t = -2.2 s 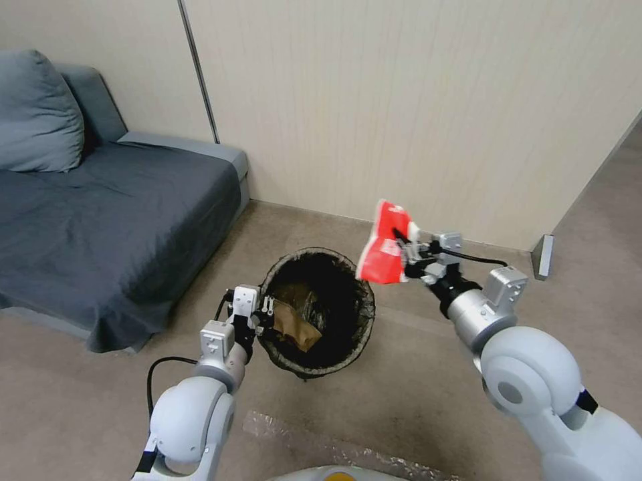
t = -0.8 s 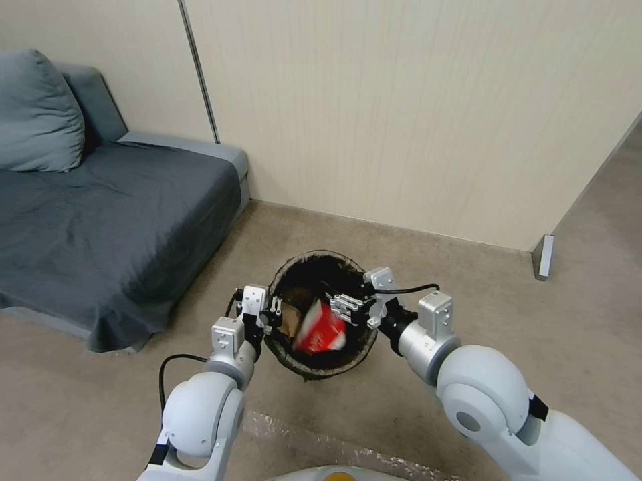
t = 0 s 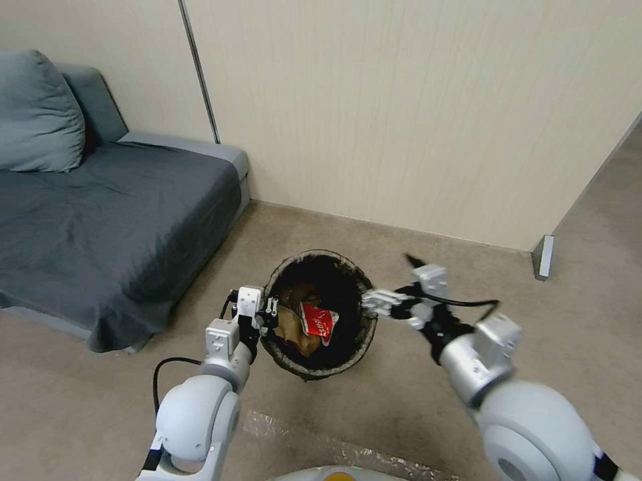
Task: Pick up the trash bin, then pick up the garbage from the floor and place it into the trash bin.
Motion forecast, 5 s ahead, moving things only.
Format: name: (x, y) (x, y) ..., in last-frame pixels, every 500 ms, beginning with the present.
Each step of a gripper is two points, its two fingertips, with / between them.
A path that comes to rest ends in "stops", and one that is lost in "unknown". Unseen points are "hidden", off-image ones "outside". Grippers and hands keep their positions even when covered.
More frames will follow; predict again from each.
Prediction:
black-lined trash bin: (319, 315) (303, 314) stops
crushed red paper cup: (318, 323) (303, 320) (303, 321) (303, 322) (305, 325) (304, 325) (304, 324) stops
crumpled white tissue: hidden hidden hidden hidden (32, 353) (116, 297) (191, 262) (257, 247) (321, 244) (385, 242) (404, 251)
plastic bottle with green label: hidden hidden hidden hidden (70, 270) (157, 231) (232, 209) (302, 203) (372, 208) (441, 213) (463, 222)
brown paper scrap: (296, 330) (279, 328) stops
robot's left gripper: (273, 283)/(276, 283) (255, 283)/(257, 284) stops
robot's right gripper: (400, 256)/(352, 271) (485, 257)/(428, 267) (510, 306)/(449, 310) (522, 306)/(459, 308) (528, 310)/(464, 309) (526, 316)/(463, 313) (527, 317)/(464, 314) stops

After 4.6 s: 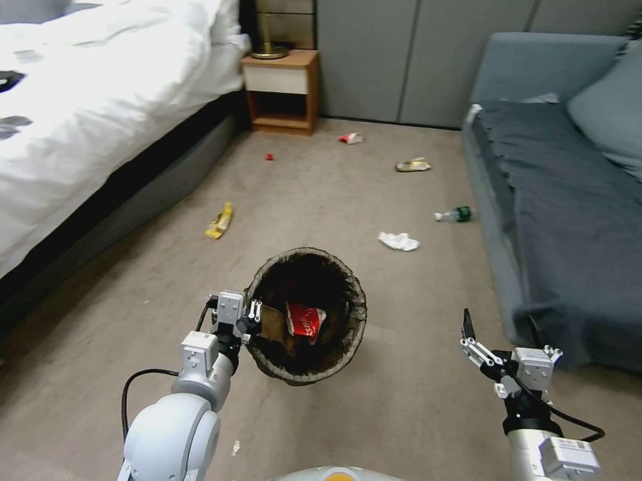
crumpled white tissue: (398, 242) (405, 253) (412, 264) (420, 287) (430, 319) (439, 349) (441, 357) stops
plastic bottle with green label: (455, 214) (465, 224) (475, 234) (487, 254) (501, 281) (514, 305) (518, 311) stops
robot's right gripper: (530, 317)/(468, 311) (530, 317)/(469, 309) (533, 320)/(472, 311) (532, 320)/(471, 312) (530, 321)/(470, 312) (524, 322)/(464, 313) (487, 335)/(444, 332) (461, 332)/(425, 331) (458, 344)/(423, 340) (454, 347)/(420, 342) (462, 359)/(427, 353)

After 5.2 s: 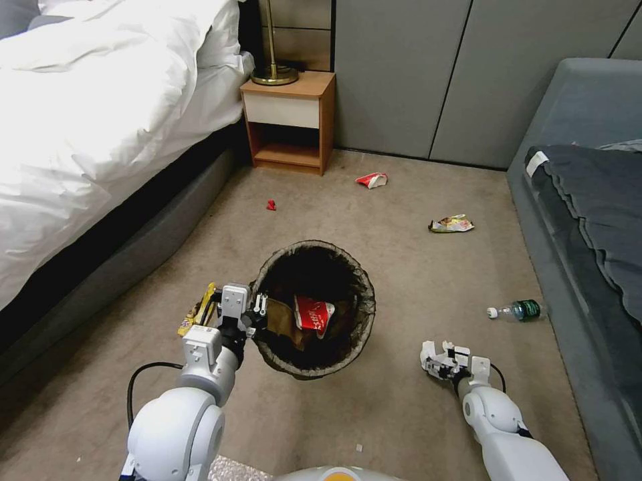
black-lined trash bin: (313, 310) (314, 310) (315, 311) (316, 312) (316, 312) (318, 312) (323, 312) (328, 312) (329, 313) (330, 315) (325, 312)
crushed red paper cup: (314, 315) (315, 315) (315, 316) (316, 317) (316, 317) (318, 319) (323, 320) (326, 320) (327, 320) (330, 322) (325, 319)
crumpled white tissue: (440, 357) (445, 356) (450, 356) (450, 344) (426, 283) (390, 255) (347, 279) (330, 303) (326, 325) (332, 342) (327, 339)
brown paper scrap: (284, 323) (285, 323) (285, 323) (286, 324) (286, 324) (288, 325) (293, 326) (296, 324) (297, 324) (298, 327) (293, 324)
robot's left gripper: (262, 276)/(264, 277) (263, 278)/(265, 278) (263, 278)/(266, 278) (265, 278)/(268, 278) (265, 278)/(267, 278) (266, 278)/(268, 279) (275, 279)/(277, 279) stops
robot's right gripper: (463, 364)/(429, 357) (459, 365)/(433, 361) (449, 365)/(439, 364) (452, 355)/(451, 355) (452, 302)/(452, 302) (407, 255)/(407, 255) (348, 292)/(348, 292) (331, 302)/(331, 302) (340, 292)/(323, 305) (354, 289)/(318, 316) (387, 265)/(344, 291)

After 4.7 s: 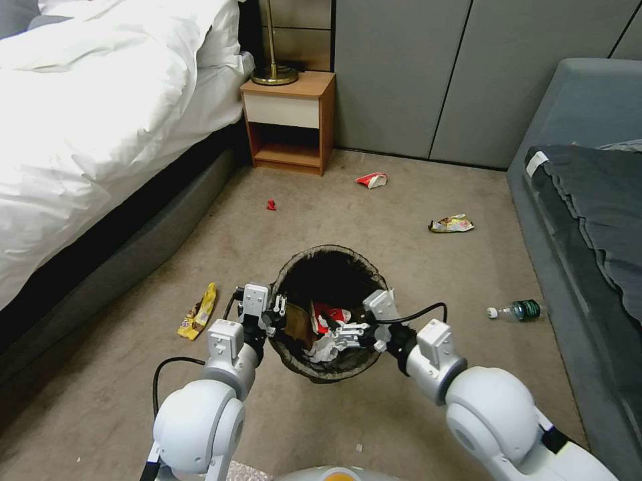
black-lined trash bin: (330, 314) (322, 311) (317, 308) (316, 308) (317, 308) (318, 309) stops
crushed red paper cup: (330, 321) (322, 317) (317, 314) (316, 313) (316, 312) (317, 313) (318, 314) (318, 313) stops
crumpled white tissue: (331, 342) (324, 337) (319, 334) (319, 333) (320, 332) (321, 333) stops
plastic bottle with green label: (517, 311) (517, 311) (508, 306) (487, 295) (475, 290) (475, 291) (480, 304) (491, 327) (498, 341) stops
brown paper scrap: (298, 326) (290, 323) (284, 320) (284, 319) (284, 319) stops
robot's left gripper: (281, 279)/(283, 279) (272, 278)/(274, 278) (263, 276)/(265, 276) (264, 276)/(267, 276) (264, 275)/(267, 275) (266, 277)/(268, 277) (266, 277)/(269, 277) (266, 277)/(269, 277) (267, 276)/(269, 276) stops
robot's right gripper: (362, 284)/(323, 312) (446, 236)/(392, 253) (511, 261)/(451, 270) (526, 276)/(465, 281) (530, 282)/(469, 286) (531, 289)/(471, 291) (531, 292)/(472, 293) (531, 294)/(471, 295) (526, 317)/(473, 309) (511, 335)/(470, 317) (508, 347)/(473, 324)

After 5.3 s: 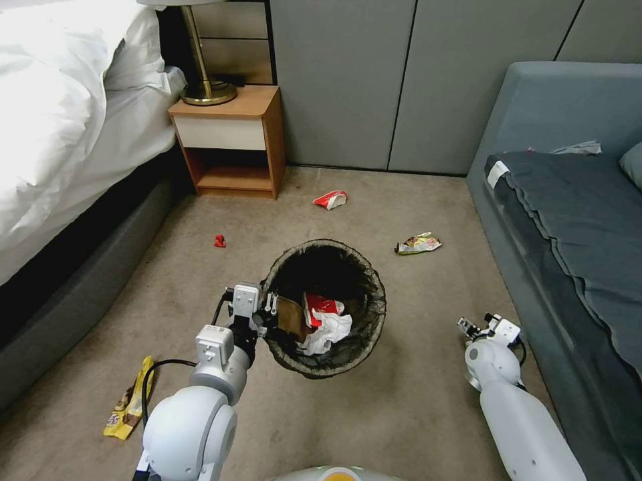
plastic bottle with green label: (498, 341) (498, 341) (498, 341) (498, 341) (498, 340) (502, 334) (493, 305) (460, 252) (399, 250) (340, 276) (315, 302)
robot's right gripper: (502, 343)/(468, 320) (503, 348)/(470, 325) (505, 349)/(472, 326) (503, 352)/(472, 328) (503, 355)/(475, 334) (495, 353)/(481, 342) (512, 302)/(503, 298) (474, 247)/(463, 246) (393, 259)/(382, 261) (339, 296)/(329, 300) (333, 307)/(306, 319)

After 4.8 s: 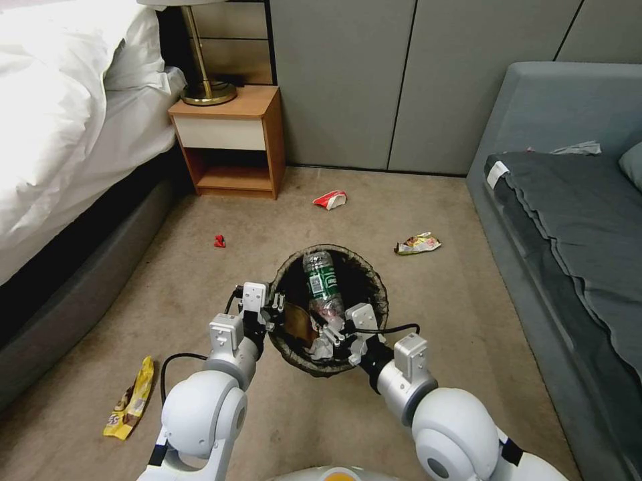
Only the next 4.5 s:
black-lined trash bin: (328, 311) (329, 311) (329, 311) (321, 309) (310, 306) stops
crushed red paper cup: (329, 317) (330, 316) (329, 317) (322, 313) (311, 309) stops
crumpled white tissue: (331, 337) (333, 337) (332, 337) (324, 334) (314, 330) stops
plastic bottle with green label: (323, 288) (304, 324) (305, 331) (297, 330) (287, 327) stops
brown paper scrap: (297, 323) (298, 324) (298, 324) (289, 320) (279, 317) stops
robot's left gripper: (279, 278)/(282, 279) (281, 279)/(283, 279) (280, 279)/(282, 279) (273, 278)/(275, 278) (258, 276)/(260, 276) stops
robot's right gripper: (331, 305)/(314, 312) (341, 305)/(301, 323) (382, 274)/(335, 291) (473, 234)/(414, 241) (544, 290)/(479, 291) (554, 309)/(487, 307) (547, 313)/(481, 311) (541, 315)/(477, 313) (538, 317)/(474, 315) (536, 317)/(473, 315)

